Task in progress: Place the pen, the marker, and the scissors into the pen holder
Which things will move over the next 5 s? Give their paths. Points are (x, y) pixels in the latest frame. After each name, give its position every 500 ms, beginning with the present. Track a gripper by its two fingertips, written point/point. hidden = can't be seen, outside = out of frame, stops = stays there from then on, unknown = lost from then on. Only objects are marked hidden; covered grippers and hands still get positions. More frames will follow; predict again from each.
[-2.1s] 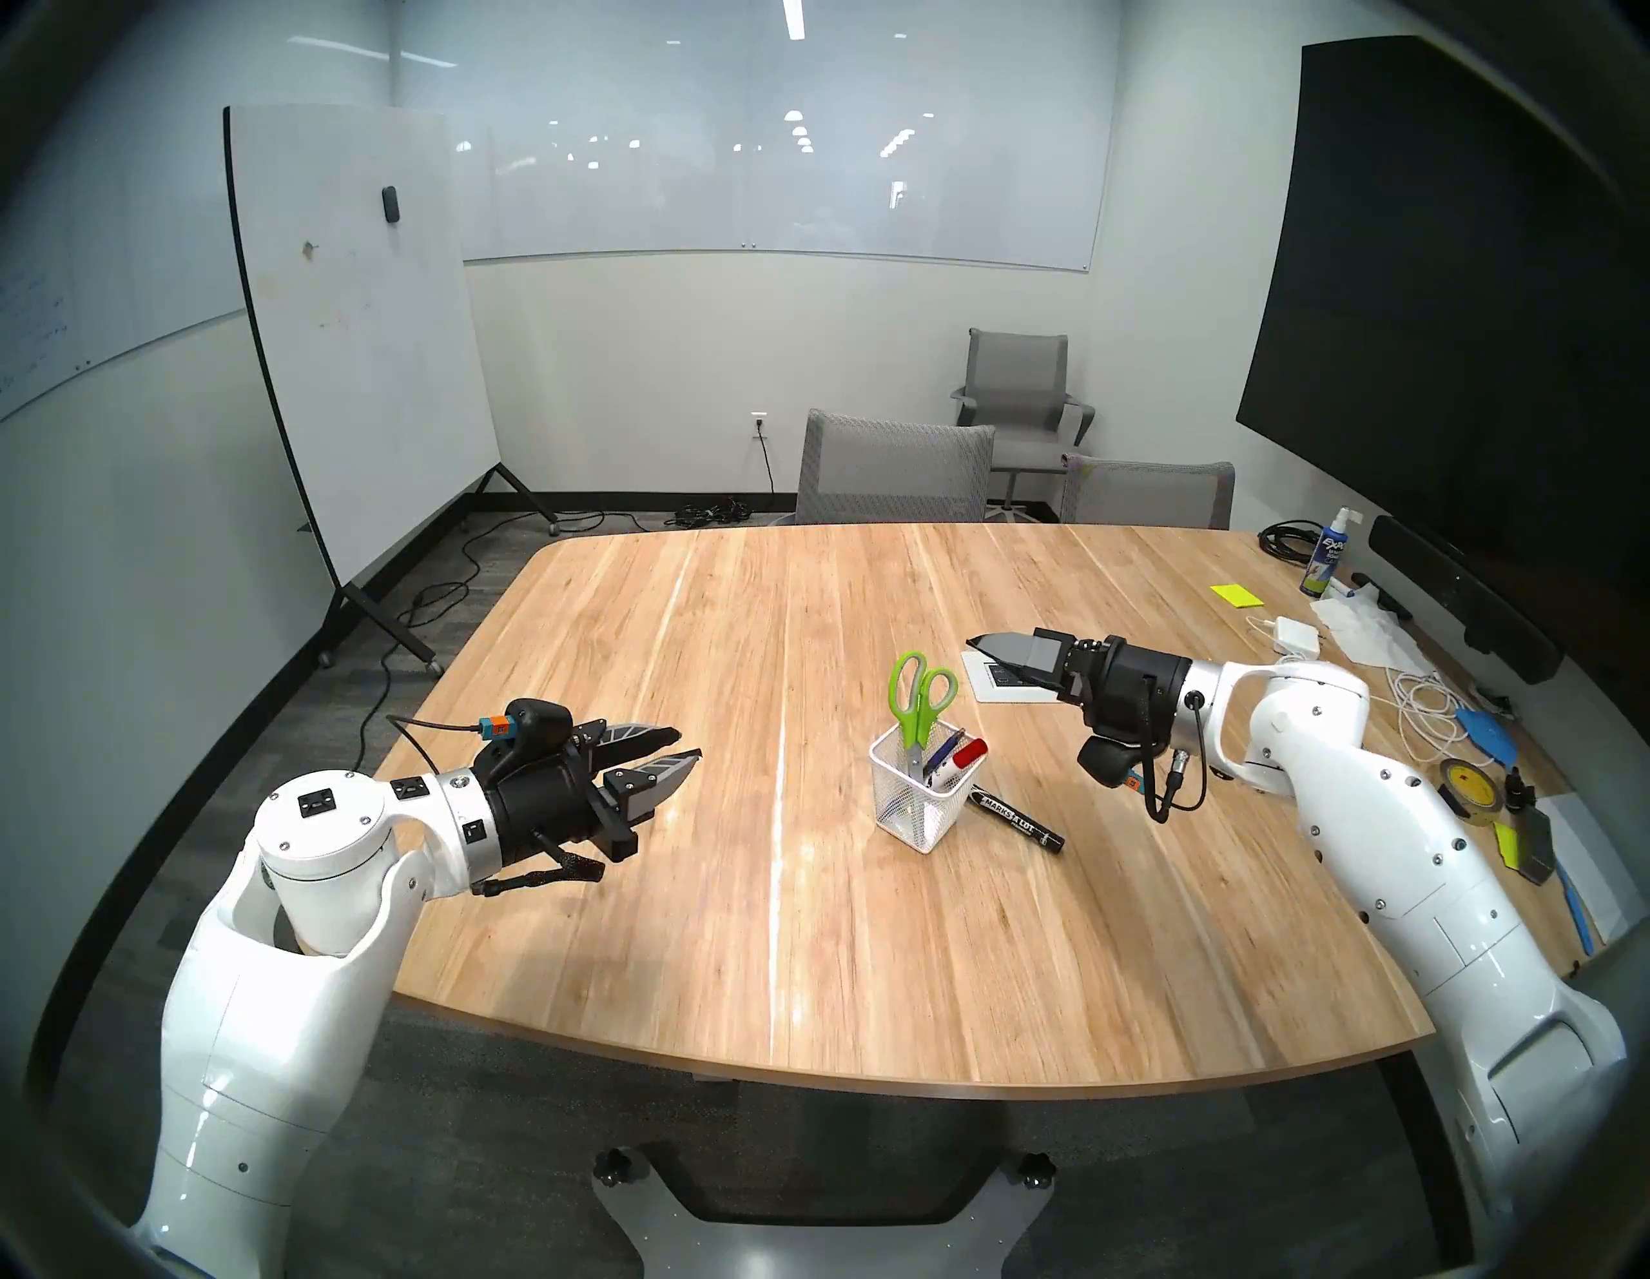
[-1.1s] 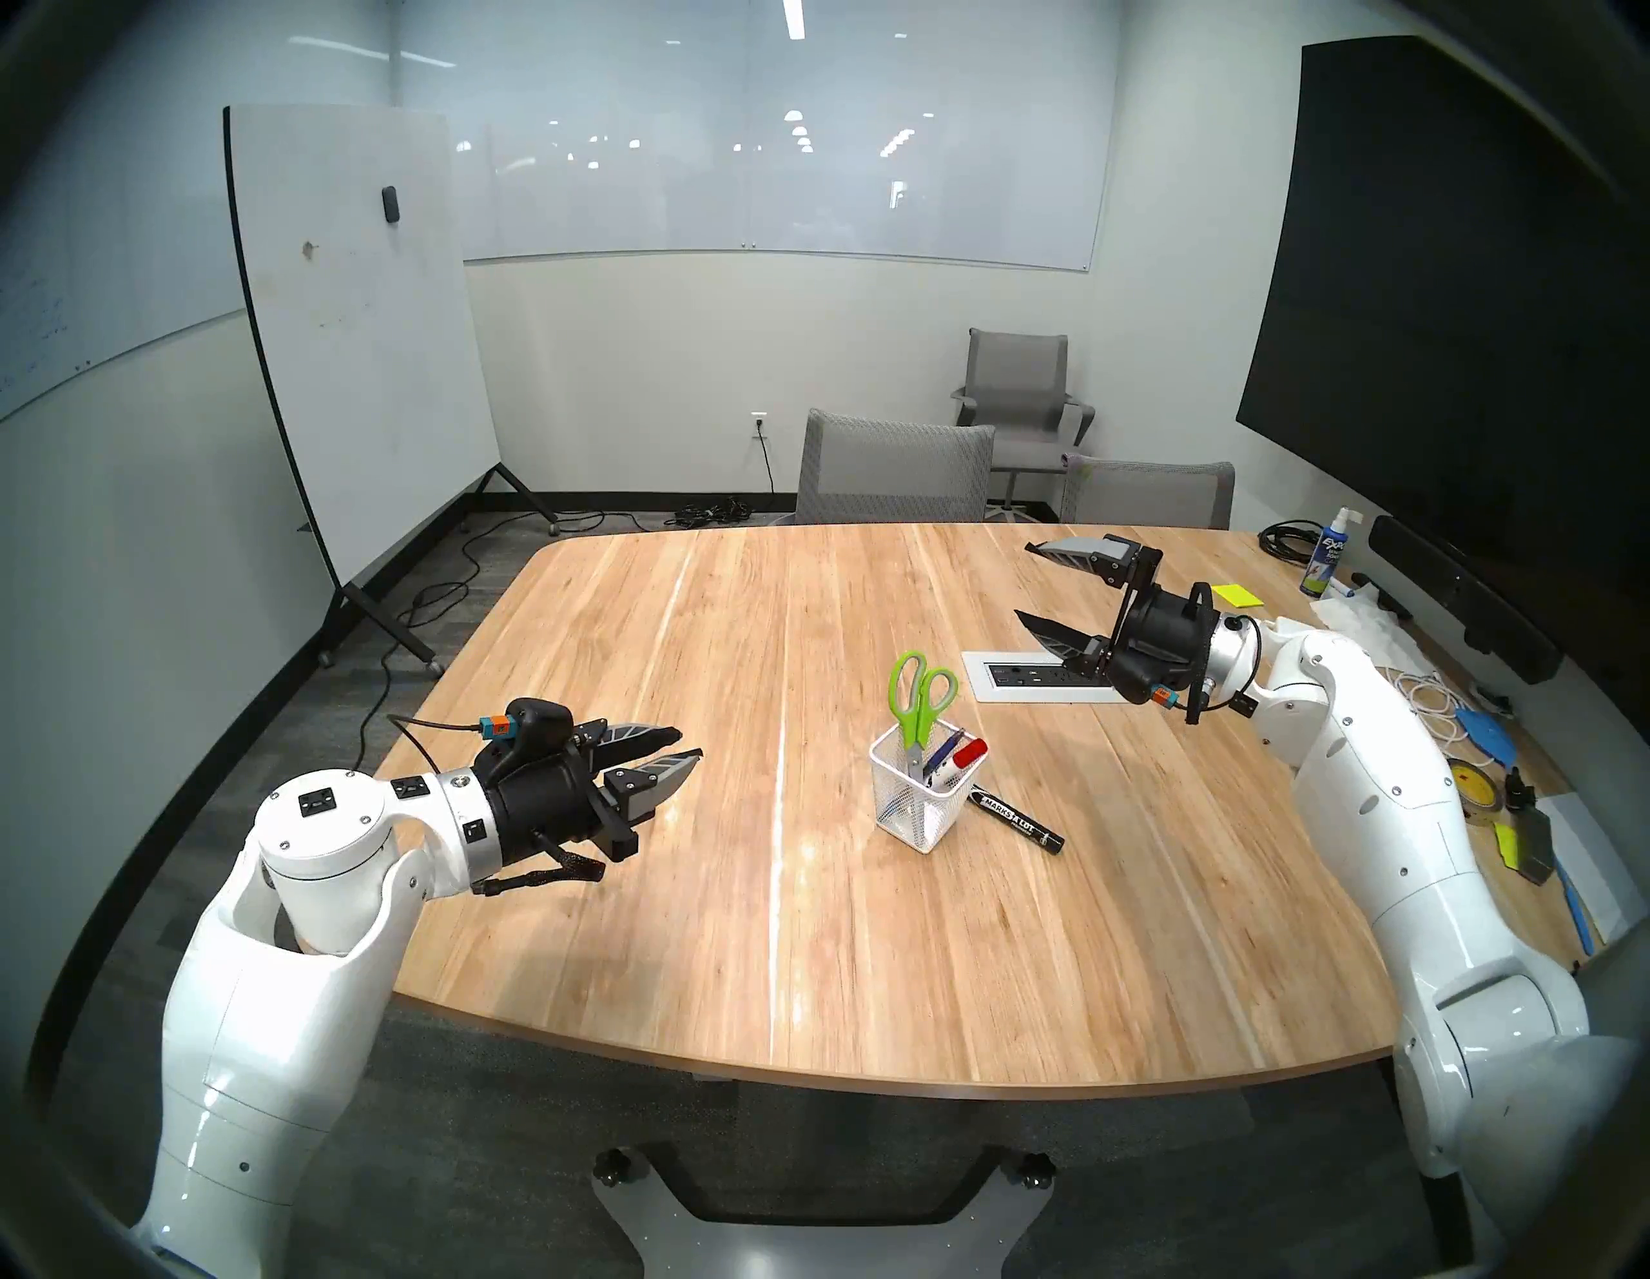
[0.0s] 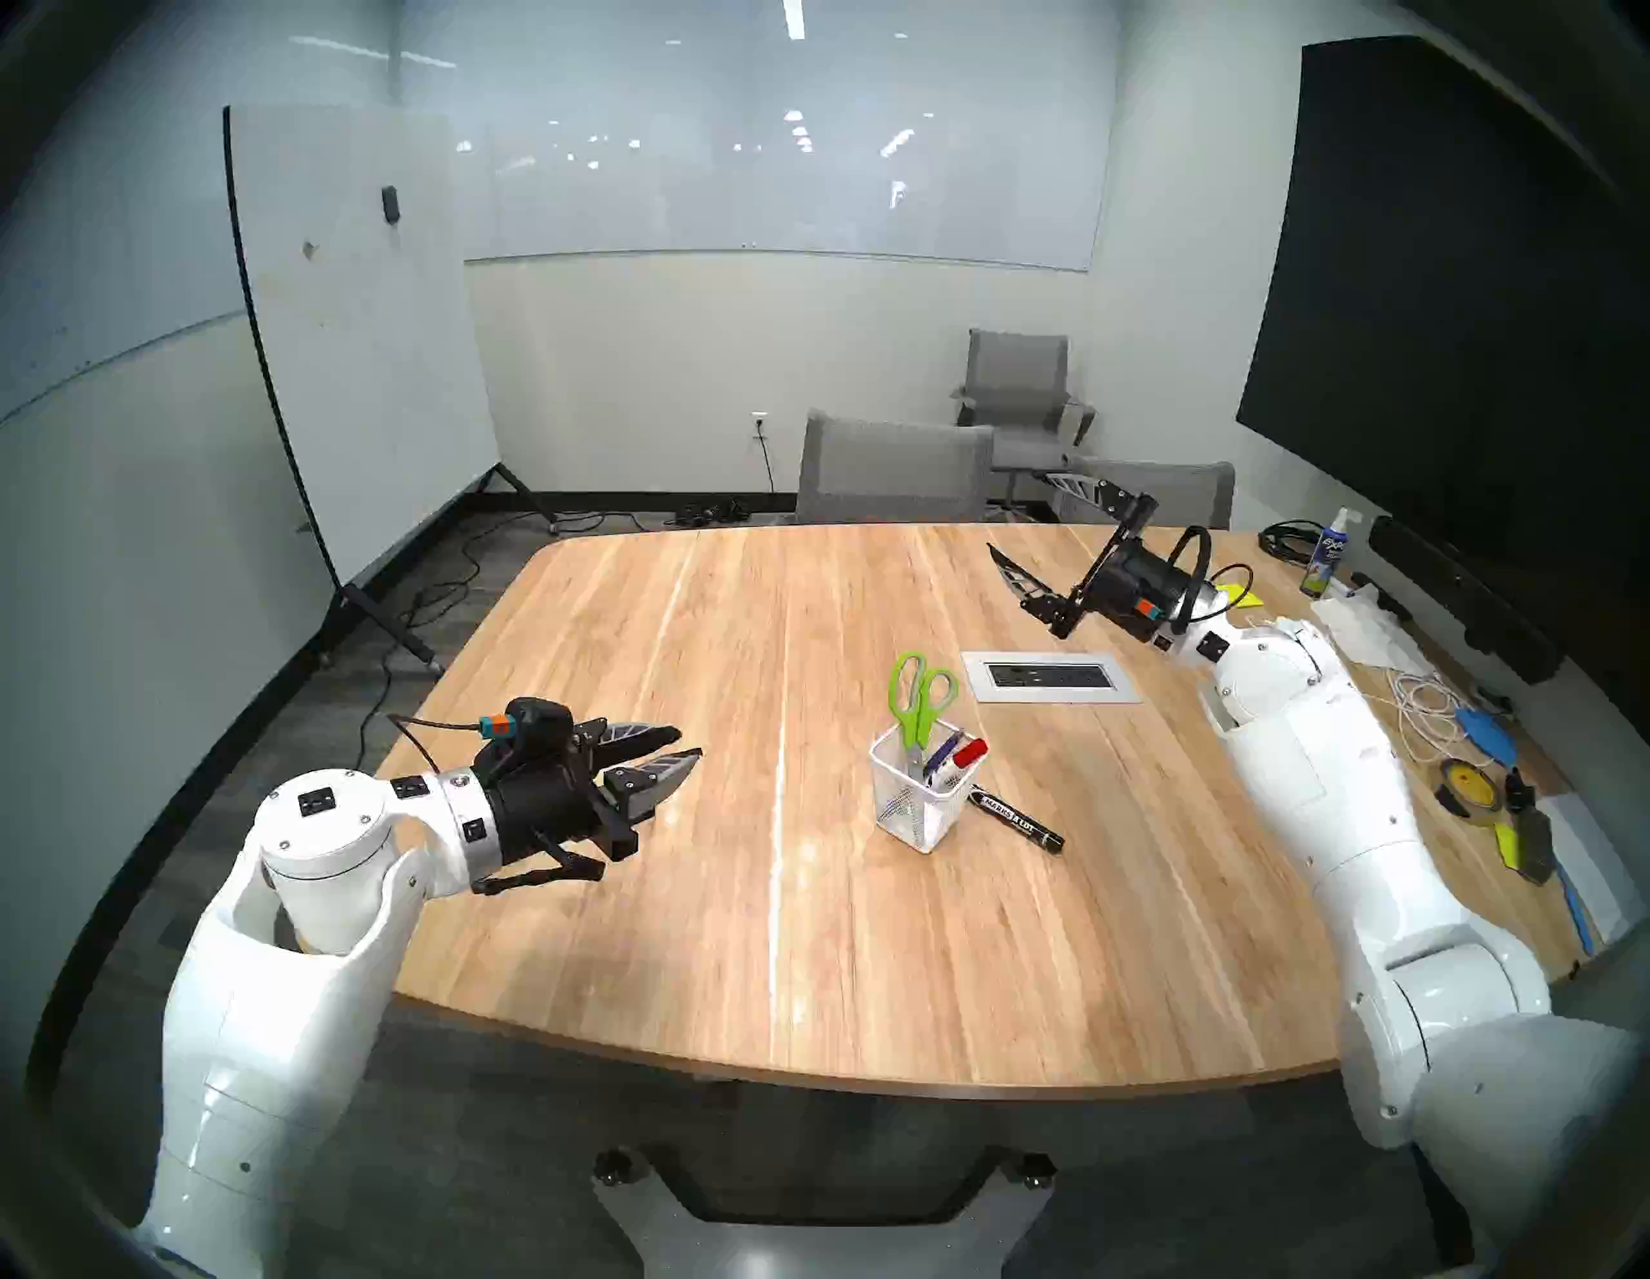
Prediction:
robot's right gripper: (1037, 476)/(995, 545) (1033, 494)/(997, 564) (1050, 485)/(1013, 553) (1077, 469)/(1031, 529) (1091, 460)/(1040, 515) (1114, 472)/(1060, 511) (1134, 493)/(1083, 519) (1140, 569)/(1092, 588) (1104, 633)/(1056, 660) (1111, 688)/(1061, 715) (1078, 732)/(1031, 762)

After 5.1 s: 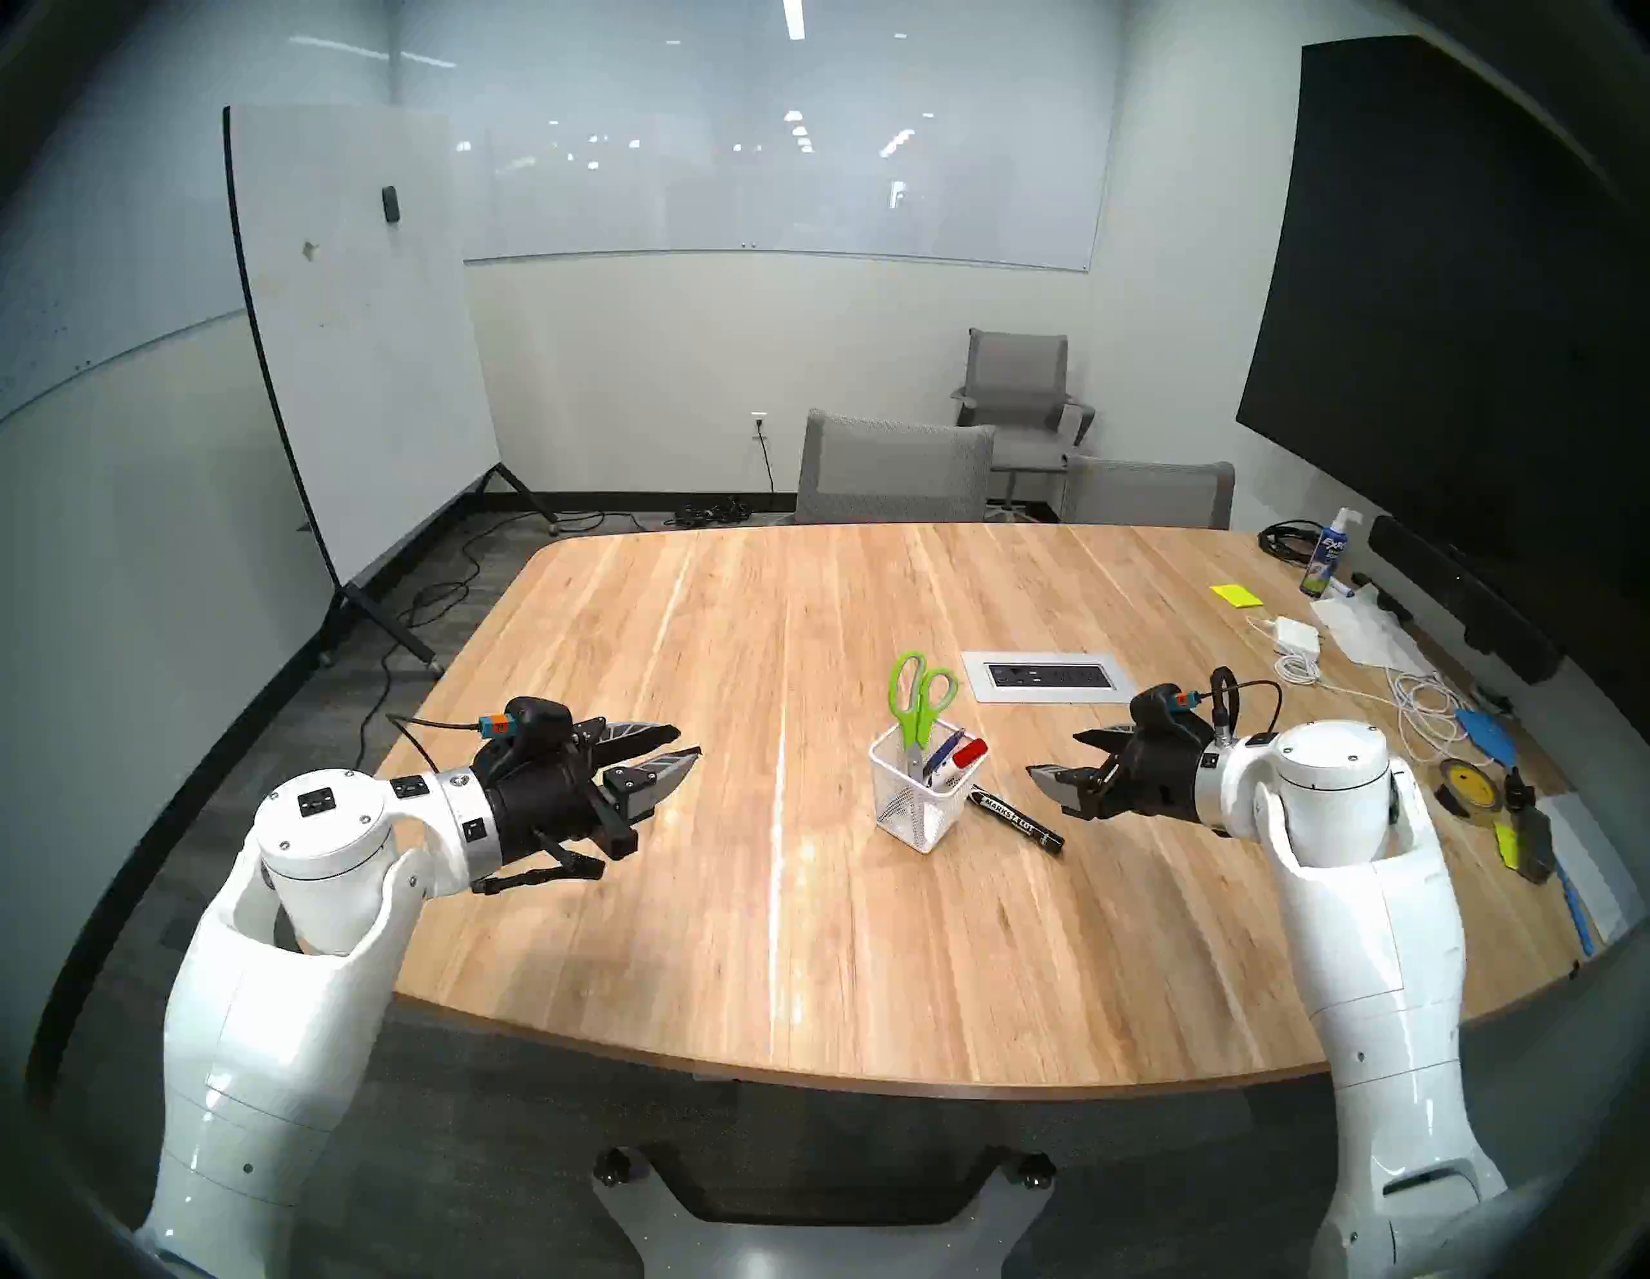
robot's right gripper: (1077, 739)/(1030, 769) (1073, 755)/(1028, 790) (1074, 779)/(1032, 815) (1073, 788)/(1035, 827) (1059, 787)/(1021, 829) (1036, 790)/(997, 831) (1017, 775)/(978, 816) (1005, 774)/(966, 814) (995, 758)/(955, 797) stops

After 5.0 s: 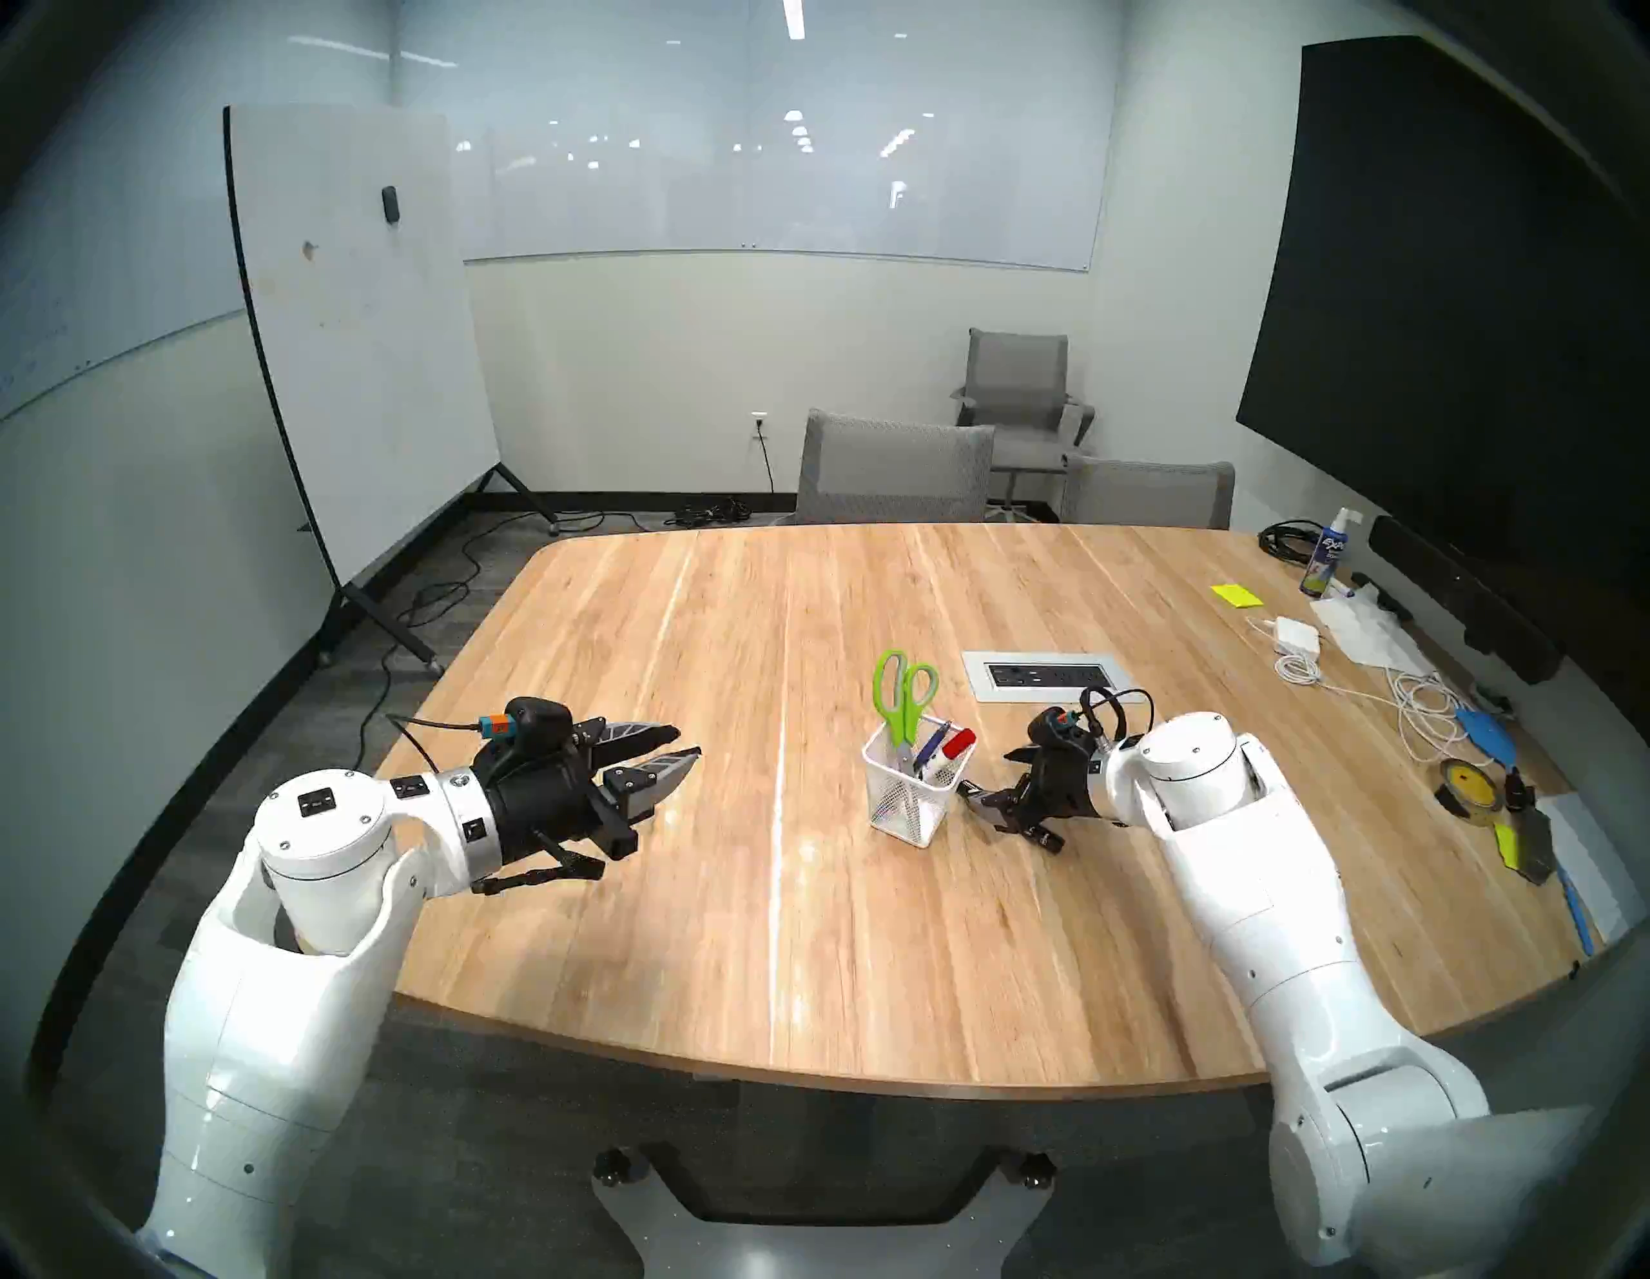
black marker: (1013, 817) (1011, 817) (1014, 811) (1018, 803) (1026, 792) (1046, 767) (1054, 749) (1062, 730) (1063, 715) (1052, 704) (1018, 686)
robot's right gripper: (1008, 757)/(968, 796) (1004, 763)/(966, 803) (999, 760)/(961, 801) (994, 757)/(957, 799) (993, 765)/(989, 769) (1019, 734)/(1015, 737) (1032, 704)/(1028, 707) (1039, 690)/(1034, 693) (1047, 681)/(1042, 683) (1034, 666)/(1029, 668) (1000, 648)/(996, 650)

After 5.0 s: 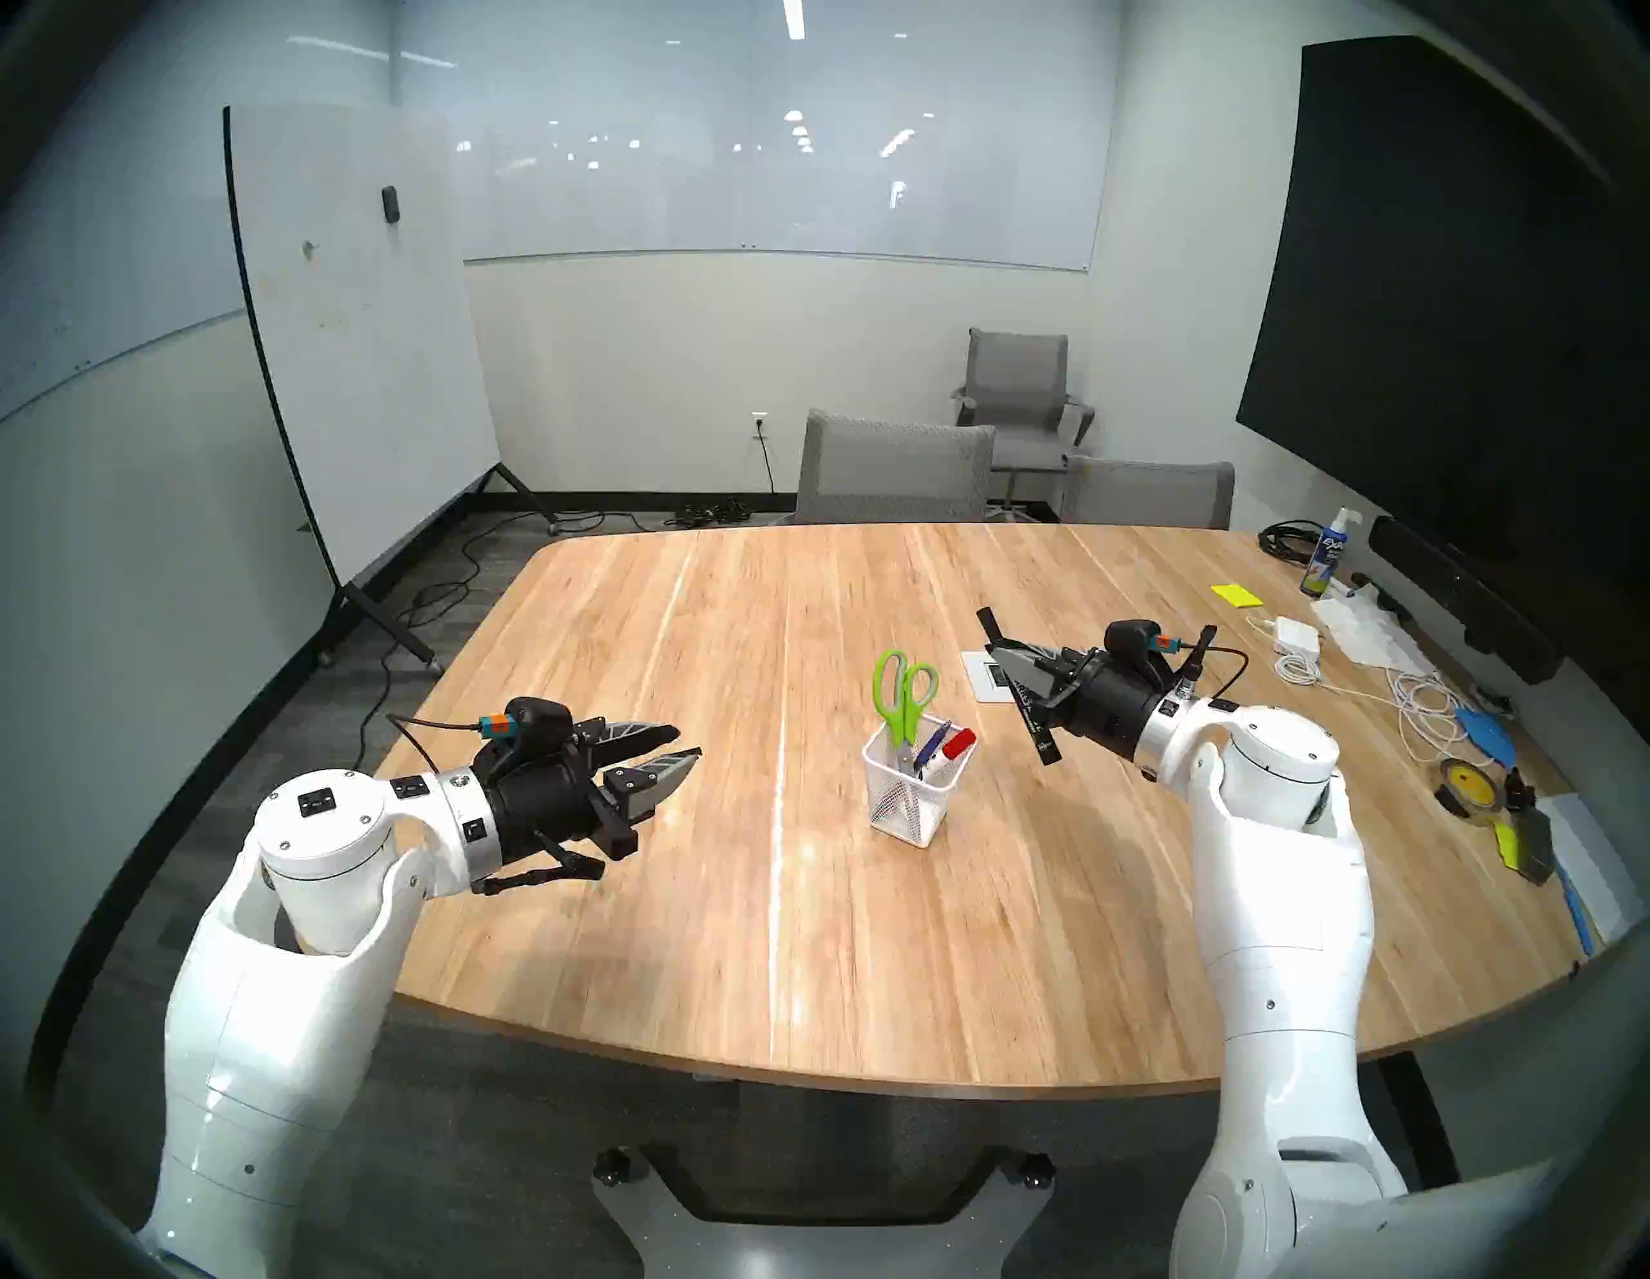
black marker: (1018, 686) (995, 676) (977, 678) (964, 683) (962, 687) (961, 690) (959, 692) stops
robot's right gripper: (1000, 648)/(996, 650) (978, 636)/(973, 637) (963, 638)/(958, 639) (952, 642)/(947, 644) (952, 644)/(947, 645) (955, 646)/(949, 647) (955, 647)/(949, 648) (957, 650)/(951, 651) stops

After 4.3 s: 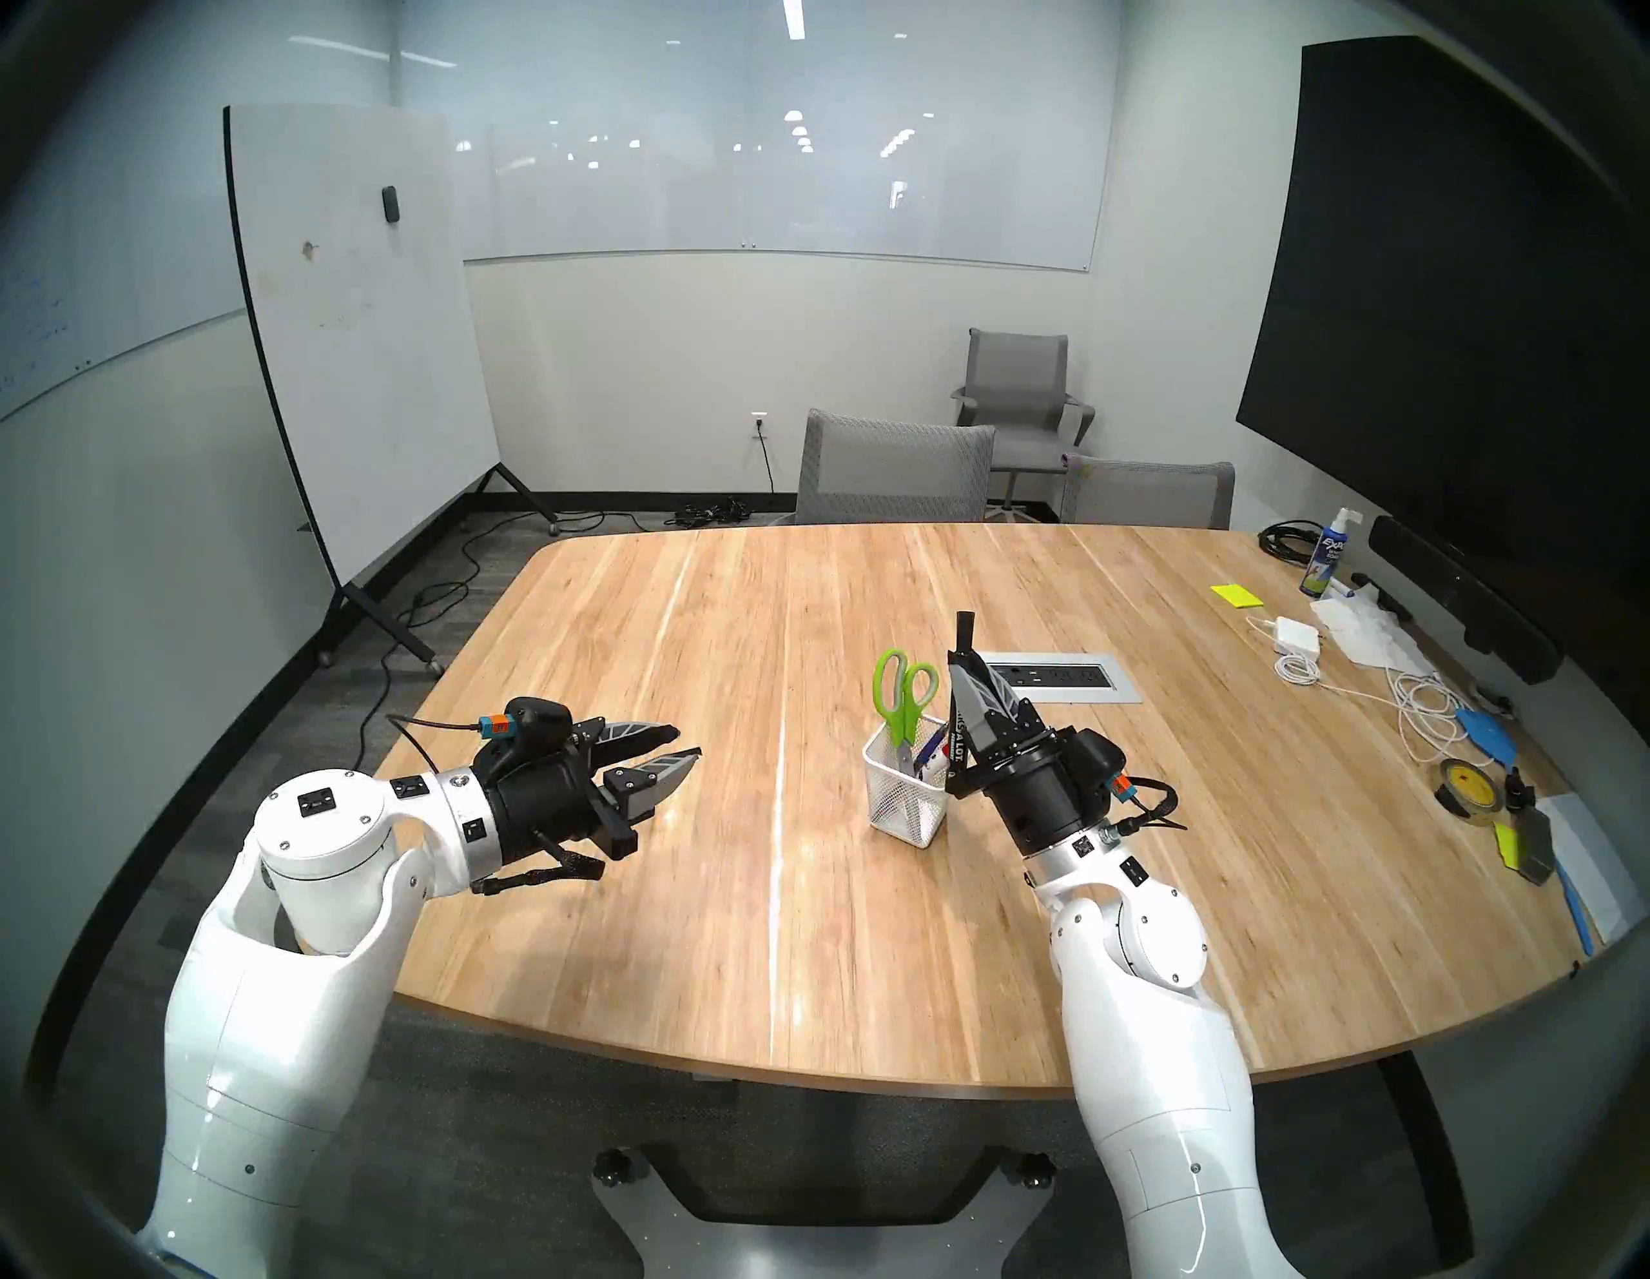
black marker: (959, 701) (954, 700) (949, 699) (946, 699) (941, 707) (938, 722) (934, 737) (931, 753) stops
robot's right gripper: (961, 658)/(955, 660) (961, 655)/(955, 656) (948, 655)/(942, 657) (947, 653)/(940, 655) (943, 661)/(936, 663) (940, 671)/(933, 673) (932, 691)/(925, 694) (929, 713)/(923, 716) (972, 687)/(909, 719) (1003, 670)/(939, 696) (1045, 649)/(980, 671)

